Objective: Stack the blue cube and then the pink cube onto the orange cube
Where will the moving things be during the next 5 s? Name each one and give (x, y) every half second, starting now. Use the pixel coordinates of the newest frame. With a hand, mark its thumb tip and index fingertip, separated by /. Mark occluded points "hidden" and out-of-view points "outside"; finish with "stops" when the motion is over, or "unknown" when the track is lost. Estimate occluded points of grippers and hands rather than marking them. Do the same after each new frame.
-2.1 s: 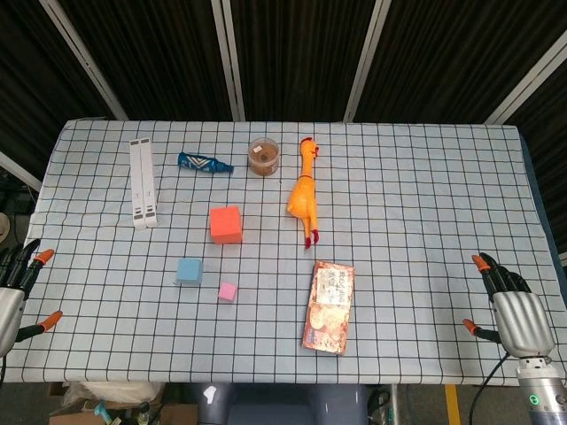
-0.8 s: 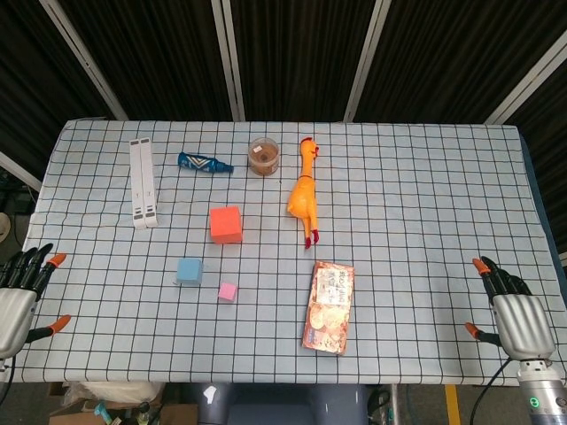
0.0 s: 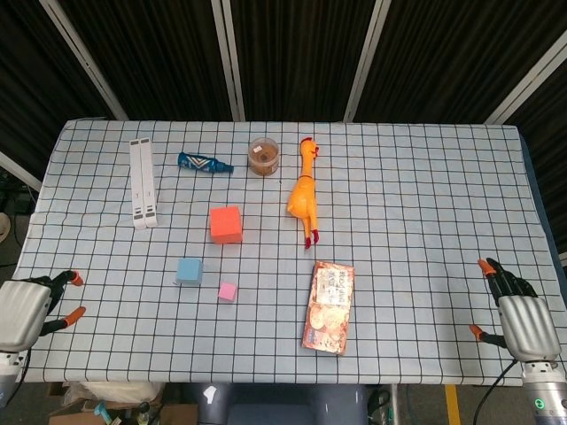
blue cube: (190, 271) (190, 271) (190, 271) (190, 271) (190, 271) (187, 276) (186, 270) (194, 232) (201, 210) (219, 213) (216, 219)
left robot hand: (84, 309)/(81, 283) (114, 290)/(122, 236) (152, 284)/(164, 239) (171, 289)/(182, 249) (182, 289)/(192, 254) (181, 290)/(188, 262) (182, 284)/(188, 257) (190, 248)/(193, 218) (201, 226)/(198, 196) (214, 227)/(218, 199) (214, 233)/(218, 204)

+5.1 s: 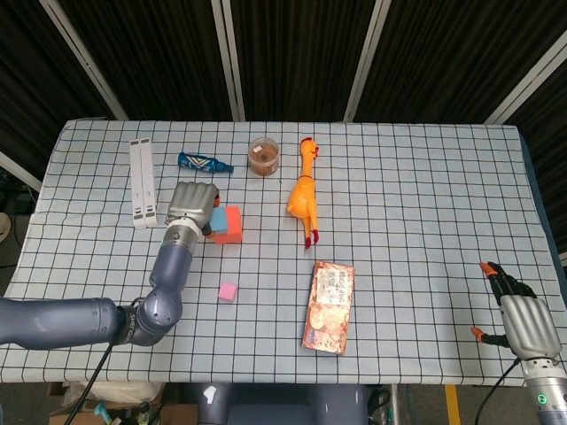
blue cube: (215, 220) (213, 217) (213, 219) (217, 218) (220, 217) (221, 217) (220, 217) (219, 216) (221, 216) (222, 210) (218, 208)
left robot hand: (214, 235)/(217, 205) (209, 231)/(214, 202) (210, 232)/(214, 203) (215, 231)/(218, 203) (217, 231)/(220, 203) (218, 230)/(221, 203) (218, 230)/(220, 203) (217, 230)/(219, 202) (218, 229)/(222, 201) (219, 222)/(225, 193) (215, 221)/(221, 191)

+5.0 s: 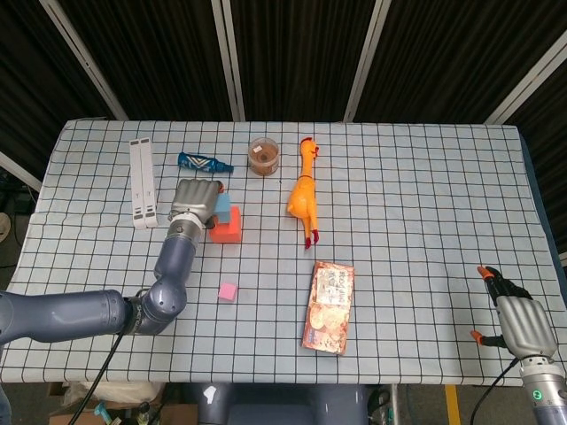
left robot hand: (215, 221)/(221, 191) (217, 225)/(223, 195) (217, 227)/(224, 197) (219, 228)/(225, 199) (217, 228)/(224, 198) (215, 227)/(222, 197) (216, 228)/(223, 197) (217, 228)/(224, 196) (215, 229)/(224, 193) (207, 233)/(216, 194) (201, 238)/(210, 198)

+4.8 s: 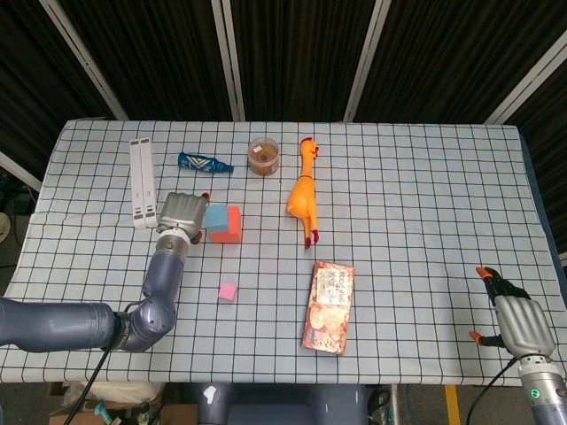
left robot hand: (200, 237)/(209, 198) (203, 239)/(212, 198) (208, 237)/(217, 205) (207, 233)/(215, 200) (209, 233)/(217, 199) (213, 233)/(221, 200) (213, 234)/(221, 196) (210, 235)/(220, 190) (210, 245)/(224, 199) (204, 277)/(225, 233) (203, 305)/(221, 269)

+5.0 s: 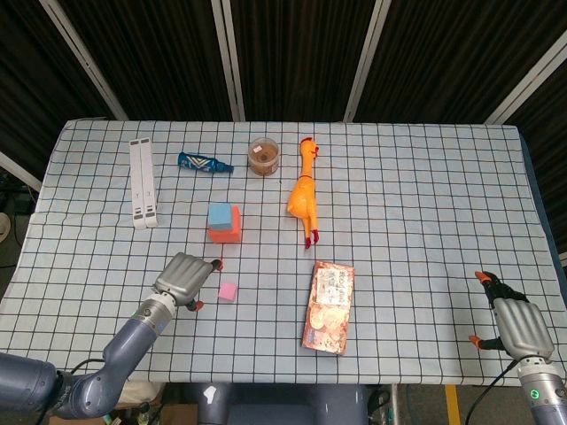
left robot hand: (203, 305)/(221, 269) (207, 300)/(223, 269) (204, 305)/(223, 268) (207, 309)/(231, 262) (213, 310)/(236, 270) (219, 305)/(237, 277) stops

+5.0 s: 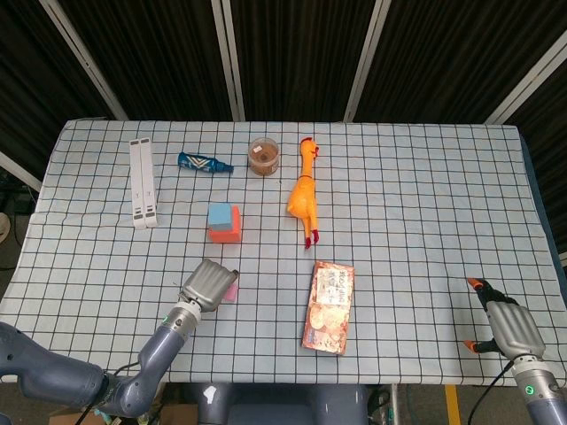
pink cube: (229, 292) (227, 291) (226, 277) (228, 247) (221, 214) (214, 205) (212, 207) stops
left robot hand: (218, 304)/(237, 280) (217, 301)/(234, 278) (216, 287)/(230, 265) (219, 257)/(227, 235) (214, 227)/(218, 202) (208, 218)/(213, 193) (206, 219)/(212, 195) stops

